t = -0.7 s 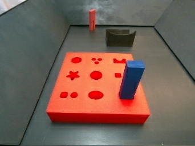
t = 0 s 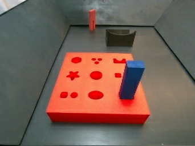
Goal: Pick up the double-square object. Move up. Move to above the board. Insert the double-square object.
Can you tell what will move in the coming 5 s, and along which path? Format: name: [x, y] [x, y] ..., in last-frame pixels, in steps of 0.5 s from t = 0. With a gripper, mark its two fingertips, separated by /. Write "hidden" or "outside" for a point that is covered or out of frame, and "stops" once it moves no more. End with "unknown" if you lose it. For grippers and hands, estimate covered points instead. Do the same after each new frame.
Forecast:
red double-square peg: [92, 20] [92, 20] [92, 20] [91, 20] [90, 20] [91, 17] [92, 11] [92, 3] [91, 0] hidden hidden
gripper: [104, 2]/[86, 1] [102, 5]/[87, 3] [100, 13]/[87, 10] [96, 18]/[88, 16] [94, 18]/[88, 16] [95, 16]/[89, 15] [96, 8]/[89, 7] outside outside outside outside

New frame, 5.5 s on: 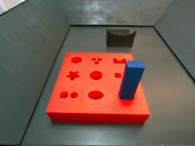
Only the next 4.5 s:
red double-square peg: hidden hidden [101, 0] [104, 8] [109, 21] [114, 34] [126, 42] [130, 46] [131, 54] [130, 59]
gripper: outside outside outside outside [117, 10]/[99, 6] [123, 29]/[110, 24] [135, 40]/[124, 33] [136, 45]/[129, 38] [137, 56]/[134, 48] [134, 60]/[131, 53]

